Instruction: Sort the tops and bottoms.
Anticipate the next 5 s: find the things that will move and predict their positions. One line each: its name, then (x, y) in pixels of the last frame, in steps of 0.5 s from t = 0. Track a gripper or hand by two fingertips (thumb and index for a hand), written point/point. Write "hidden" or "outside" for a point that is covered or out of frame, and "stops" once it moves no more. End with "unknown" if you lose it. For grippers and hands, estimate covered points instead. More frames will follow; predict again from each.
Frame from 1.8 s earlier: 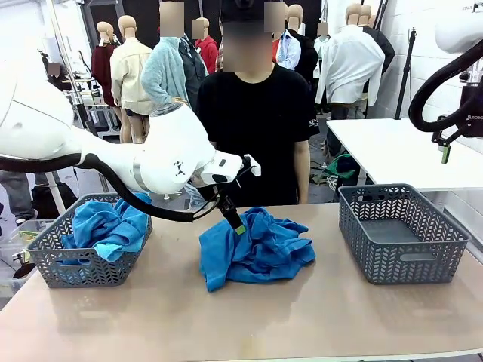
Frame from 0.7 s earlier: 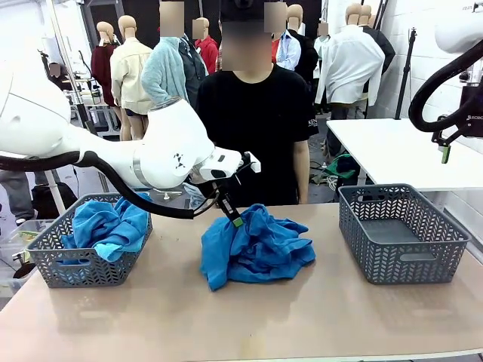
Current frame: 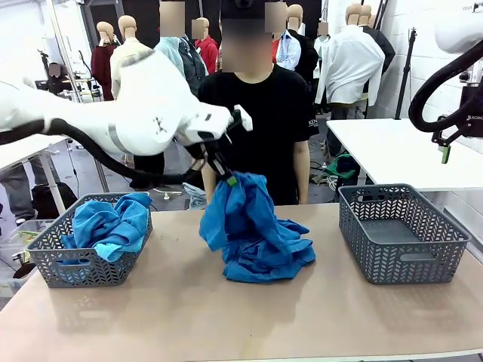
blue garment: (248, 214) (243, 165) (238, 124) (238, 113) (239, 115) (239, 115) (239, 115) (239, 115) (239, 115) (217, 101) (163, 65)
hand on the left: outside outside outside (221, 209)/(214, 219) (209, 170)/(203, 177) (118, 142)/(106, 146) (107, 158)/(105, 171) (98, 169)/(101, 186) (95, 169)/(99, 185) (101, 164)/(104, 180) (110, 159)/(112, 173)
robot's left gripper: (235, 186)/(234, 185) (235, 111)/(235, 110) (227, 33)/(226, 31) (227, 34)/(226, 33) (227, 34)/(226, 32) (228, 34)/(226, 32) (228, 34)/(226, 32) (228, 34)/(226, 32) (228, 34)/(226, 32) (226, 33)/(225, 31) outside

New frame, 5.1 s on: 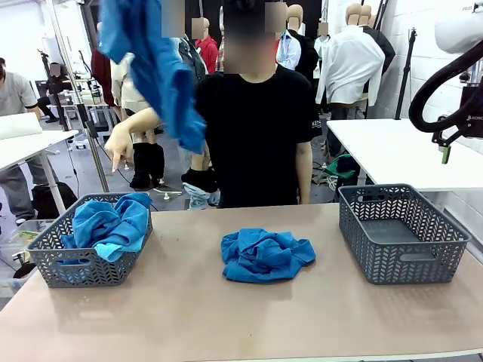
blue garment: (152, 57) (85, 105) (58, 127) (65, 147) (86, 185) (90, 203) (89, 208) stops
hand on the left: (112, 158)/(114, 172) (113, 155)/(115, 170) (114, 157)/(117, 171) (115, 158)/(118, 173) (118, 158)/(121, 171) (118, 158)/(122, 172) (119, 159)/(123, 173) (120, 160)/(124, 174) (155, 174)/(152, 183) outside outside
robot's left gripper: outside (45, 27)/(43, 25) (25, 53)/(23, 51) (30, 64)/(28, 62) (63, 138)/(61, 137) (57, 184)/(55, 183) (73, 202)/(72, 201) (75, 208)/(73, 207) (77, 199)/(63, 194) (82, 192)/(56, 183) (83, 188)/(55, 179)

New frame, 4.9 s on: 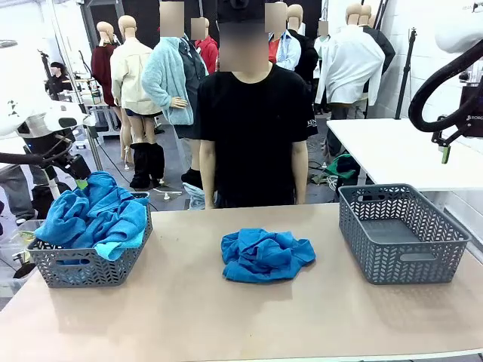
robot's left gripper: (82, 187)/(55, 178) (74, 174)/(44, 166) outside outside outside stops
robot's right gripper: outside/(449, 164) outside/(449, 164) outside/(449, 164) outside/(445, 160) (411, 105)/(365, 114) (322, 123)/(287, 134) (342, 112)/(306, 124) (294, 161)/(274, 174) (277, 204)/(265, 219) (273, 205)/(263, 220) (264, 232)/(263, 248)

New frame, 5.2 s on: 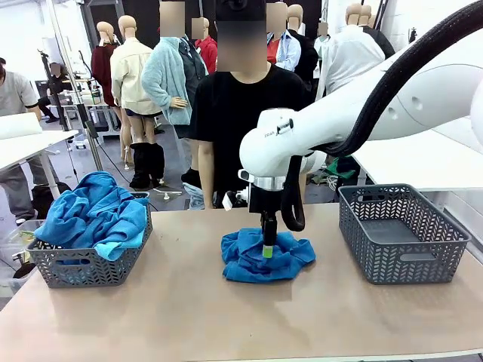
blue shirt with pocket: (267, 256) (267, 256) (266, 257) (266, 257) (270, 243) (271, 213) (263, 189) (255, 176) stops
hand on the left: outside outside outside outside outside outside outside outside (208, 176)/(202, 183) (144, 148)/(138, 154) (107, 157)/(107, 171)
robot's right gripper: (264, 241)/(265, 257) (264, 249)/(265, 264) (262, 253)/(263, 260) (263, 255)/(263, 257) (268, 220)/(268, 222) (283, 126)/(282, 128) (271, 63)/(269, 65) (262, 54)/(259, 55) stops

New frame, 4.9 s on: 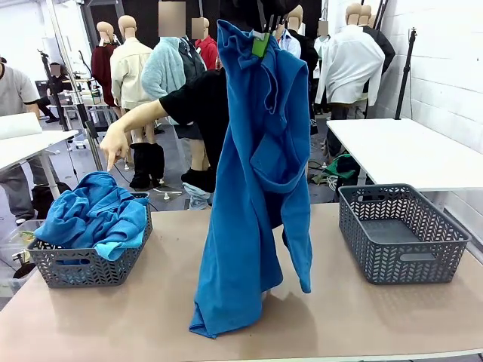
blue shirt with pocket: (254, 178) (254, 178) (254, 178) (254, 178) (233, 150) (169, 92) (158, 89) (170, 90) (172, 92) (145, 86) (110, 77)
hand on the left: (108, 157)/(108, 171) (103, 157)/(105, 170) (97, 161)/(100, 171) (97, 161)/(100, 171) (102, 159)/(104, 170) (108, 156)/(110, 169) (109, 155)/(111, 168) (110, 154)/(112, 166) (111, 152)/(113, 165) outside outside
robot's right gripper: (263, 55)/(260, 56) (263, 55)/(260, 56) (263, 55)/(260, 56) (263, 55)/(260, 56) (247, 43)/(244, 44) outside outside outside outside outside outside

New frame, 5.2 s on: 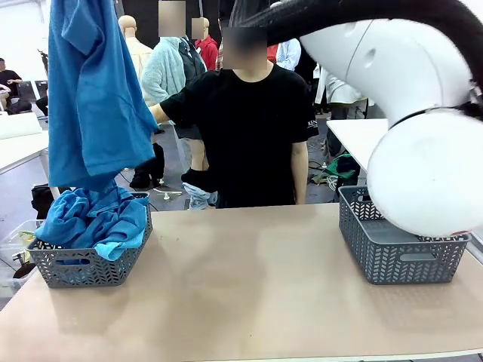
blue shirt with pocket: (97, 74) (103, 75) (109, 75) (103, 99) (98, 129) (97, 130) (97, 131) (98, 146) (103, 172) (102, 198) (101, 204)
hand on the left: outside outside outside outside (129, 151)/(123, 162) (154, 171)/(149, 181) (197, 203)/(191, 213) outside outside outside outside
robot's right gripper: outside outside outside outside (63, 13)/(60, 9) (68, 40)/(66, 37) (61, 17)/(58, 13) (64, 48)/(62, 44) (81, 103)/(79, 100) (101, 161)/(99, 159) (110, 178)/(108, 176)

